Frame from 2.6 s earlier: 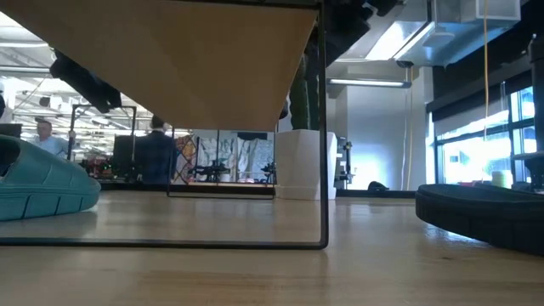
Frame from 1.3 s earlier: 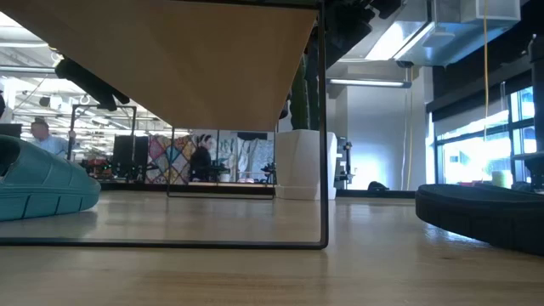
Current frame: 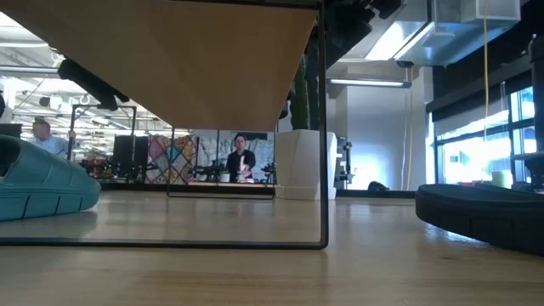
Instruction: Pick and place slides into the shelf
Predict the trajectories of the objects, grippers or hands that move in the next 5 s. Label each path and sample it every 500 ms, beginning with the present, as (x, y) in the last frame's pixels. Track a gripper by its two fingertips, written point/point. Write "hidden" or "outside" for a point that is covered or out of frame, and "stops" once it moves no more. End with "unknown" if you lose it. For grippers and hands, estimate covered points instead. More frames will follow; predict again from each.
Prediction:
robot's left gripper: (116, 113)/(126, 106) (99, 117)/(109, 114) (108, 108)/(118, 111) (103, 109)/(110, 114) (103, 108)/(110, 111) (103, 108)/(110, 111) (103, 108)/(110, 111) (103, 108)/(110, 111) (105, 107)/(113, 110) (109, 105)/(117, 107) (109, 105)/(118, 107)
robot's right gripper: (320, 71)/(308, 80) (320, 71)/(308, 81) (320, 71)/(308, 81) (330, 63)/(325, 80) (386, 100)/(385, 109) (482, 72)/(498, 87) outside outside outside outside outside

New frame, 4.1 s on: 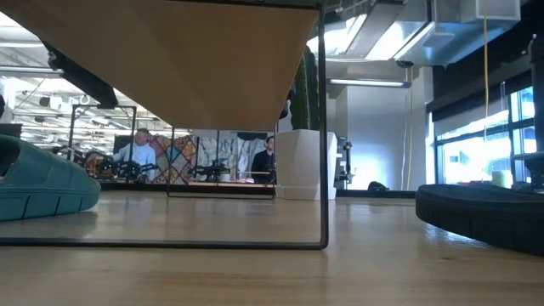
black slide sandal: hidden hidden (495, 190) (496, 190) (501, 187) (475, 184) (432, 186) (404, 187) (392, 188) (389, 189) (390, 165)
black slide sandal: (486, 216) (482, 219) (478, 222) (474, 224) (473, 224) (473, 224) (469, 225) stops
robot's right gripper: outside outside outside outside outside outside (483, 173)/(462, 158) (443, 187)/(431, 169) (421, 181)/(416, 167) (411, 176)/(410, 172) (404, 171)/(404, 171)

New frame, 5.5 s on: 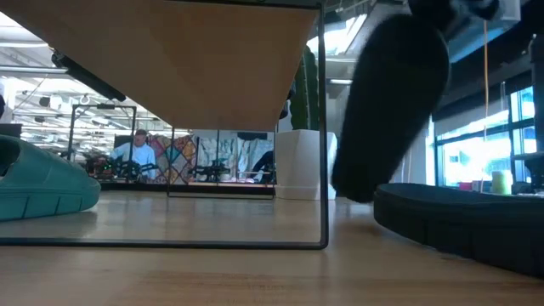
black slide sandal: (391, 105) (406, 116) (420, 114) (378, 120) (390, 144) (400, 161) (388, 167) stops
robot's right gripper: (407, 70)/(407, 70) (426, 87)/(426, 87) (453, 90)/(453, 90) (398, 86)/(398, 86) (430, 123)/(430, 123) (452, 140)/(452, 140) (457, 75)/(457, 76) outside/(421, 2) (384, 73)/(383, 76) (376, 108)/(374, 111) (376, 94)/(367, 117)

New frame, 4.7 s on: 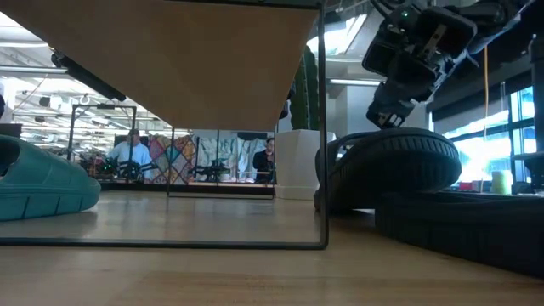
black slide sandal: (386, 168) (386, 168) (386, 168) (386, 168) (386, 168) (386, 168) (387, 168) (379, 161) (355, 152) (331, 164) (306, 177)
robot's right gripper: (374, 101)/(370, 109) (384, 86)/(369, 115) (362, 83)/(354, 111) (379, 108)/(370, 138) (378, 127)/(366, 157) (400, 123)/(379, 157) (394, 143)/(378, 166) (373, 131)/(372, 133) (360, 126)/(360, 127) (315, 131)/(315, 132) (301, 156)/(302, 157)

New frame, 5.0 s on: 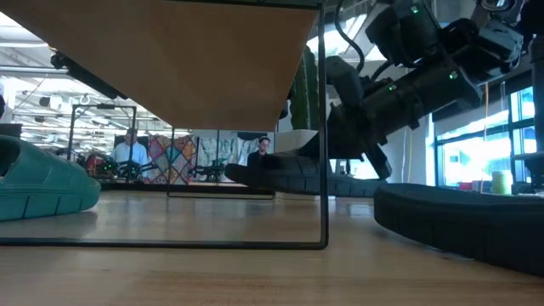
black slide sandal: (306, 177) (305, 191) (302, 191) (298, 190) (298, 190) (298, 190) (298, 190) (298, 190) (281, 190) (266, 190) (253, 189)
robot's right gripper: (301, 156)/(302, 157) (297, 164)/(302, 171) (295, 164)/(300, 171) (289, 170)/(298, 178) (313, 154)/(324, 166) (356, 137)/(362, 145) (383, 158)/(386, 156) (388, 200)/(390, 196) (371, 199)/(373, 197) (361, 196)/(363, 196) (341, 187)/(342, 189)

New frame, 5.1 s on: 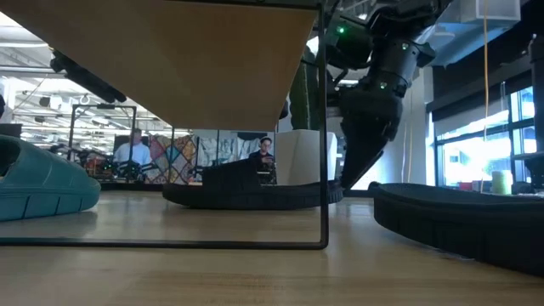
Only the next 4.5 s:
black slide sandal: (251, 189) (251, 189) (251, 189) (251, 189) (249, 189) (246, 189) (242, 189) (228, 188) (207, 187) (207, 187)
robot's right gripper: (344, 186)/(345, 188) (347, 172)/(345, 172) (343, 184)/(338, 180) (357, 188)/(350, 188) (349, 179)/(343, 180) (344, 174)/(338, 175) (338, 186)/(333, 186) (311, 184)/(308, 185) (323, 172)/(319, 177) (428, 53)/(393, 78)

